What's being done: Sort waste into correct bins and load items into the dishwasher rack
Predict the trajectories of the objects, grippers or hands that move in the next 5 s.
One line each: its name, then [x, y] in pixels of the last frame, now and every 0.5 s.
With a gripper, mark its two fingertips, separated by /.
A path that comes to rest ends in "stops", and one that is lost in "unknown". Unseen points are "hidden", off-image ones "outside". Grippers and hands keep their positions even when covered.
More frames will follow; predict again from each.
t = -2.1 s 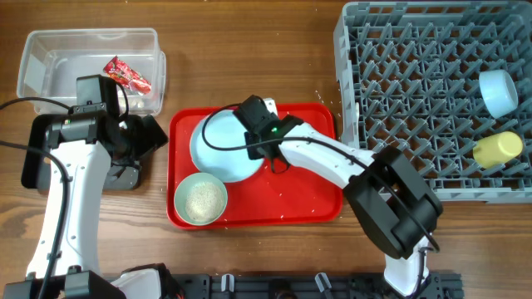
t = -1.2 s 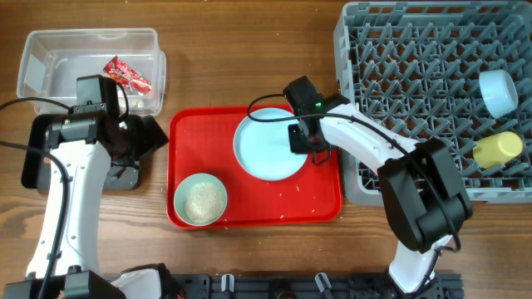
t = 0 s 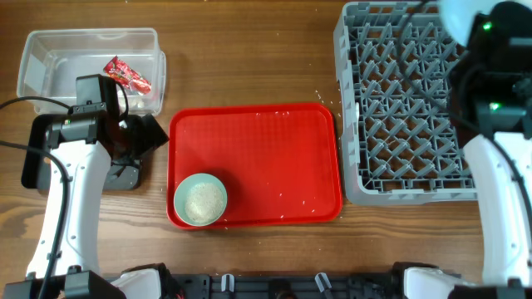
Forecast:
light blue plate: [472, 8] [486, 27] [461, 47] [452, 58] stops
pale green bowl: [200, 199] [200, 199] [200, 199] [200, 199] [200, 199] [201, 199] [201, 199] [205, 196] [210, 189] [199, 187] [170, 162]
white rice: [204, 202] [204, 202] [204, 202] [204, 202] [204, 202] [204, 202] [204, 202] [208, 199] [213, 194] [202, 190] [171, 165]
robot's left gripper: [124, 163]/[160, 138] [124, 163]/[160, 138] [124, 163]/[160, 138] [124, 162]/[160, 137] [126, 163]/[161, 138] [184, 175]/[223, 158] [218, 193]/[251, 183] [226, 187]/[245, 181] [233, 183]/[234, 183] [222, 180]/[222, 180] [192, 151]/[192, 151]
robot's right gripper: outside outside [491, 46]/[498, 45] [415, 65]/[456, 54] [294, 123]/[328, 104] [295, 139]/[333, 128] [295, 141]/[334, 130] [296, 143]/[335, 132] [298, 145]/[336, 135] [302, 148]/[341, 137] [302, 148]/[341, 137]

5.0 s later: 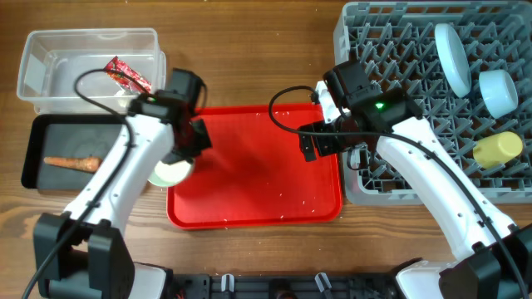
pale green bowl: [170, 162] [138, 139] [128, 137] [126, 135] [125, 134] [111, 135] [107, 135] [115, 135] [191, 135] [252, 133] [267, 137]
white rice: [171, 165] [139, 143] [123, 146] [119, 160] stops
robot's left gripper: [192, 151]/[192, 151] [153, 118]/[153, 118] [137, 118]/[137, 118] [125, 124]/[125, 124] [121, 126]/[121, 126] [106, 128]/[106, 128] [100, 126]/[100, 126] [105, 127]/[105, 127] [191, 128]/[191, 128] [270, 133]/[270, 133] [233, 130]/[251, 128]
robot's right gripper: [302, 148]/[341, 137] [303, 149]/[342, 139] [304, 151]/[343, 141] [304, 152]/[344, 142] [305, 153]/[344, 143] [305, 153]/[344, 143] [305, 153]/[344, 143] [305, 153]/[344, 144] [305, 153]/[344, 144] [310, 147]/[352, 146] [303, 128]/[345, 126]

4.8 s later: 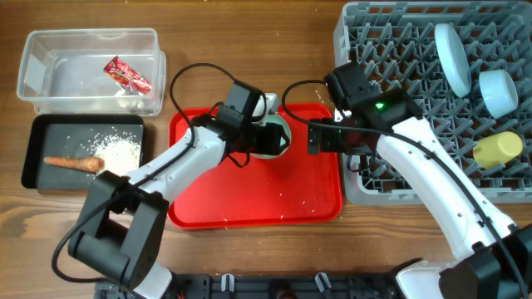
pale green bowl: [269, 136] [264, 139] [259, 141] [280, 121] [369, 74] [447, 58] [441, 67] [436, 76] [431, 83] [422, 85] [410, 84]
robot's left gripper: [269, 140]/[285, 141] [163, 133]/[185, 120] [147, 141]/[168, 125] stops
robot's right gripper: [312, 142]/[355, 143] [279, 110]/[314, 108] [262, 143]/[282, 143] [284, 143]/[284, 143] [424, 59]/[424, 59] [455, 72]/[456, 72] [437, 81]/[438, 81] [444, 82]/[444, 82] [443, 85]/[443, 85] [438, 90]/[442, 89] [390, 105]/[413, 98]

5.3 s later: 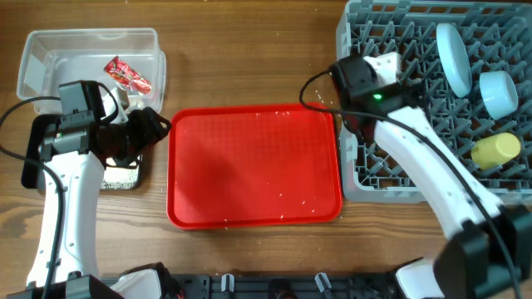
robot's left gripper: [146, 141]/[168, 125] [156, 134]/[192, 119] [159, 172]/[201, 164] [150, 172]/[193, 165] stops
robot's right gripper: [390, 105]/[427, 98] [367, 100]/[410, 104] [363, 130]/[404, 133] [374, 156]/[419, 153] [370, 155]/[414, 153] [371, 182]/[415, 176] [370, 155]/[418, 143] [363, 161]/[410, 148] stops

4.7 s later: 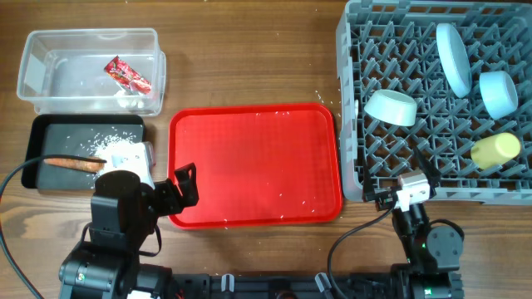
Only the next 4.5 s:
robot's left gripper: [150, 173]/[193, 166] [150, 173]/[193, 166] [150, 173]/[193, 166] [150, 173]/[193, 166] [145, 176]/[189, 168] [138, 163]/[179, 157] [141, 159]/[183, 157] stops

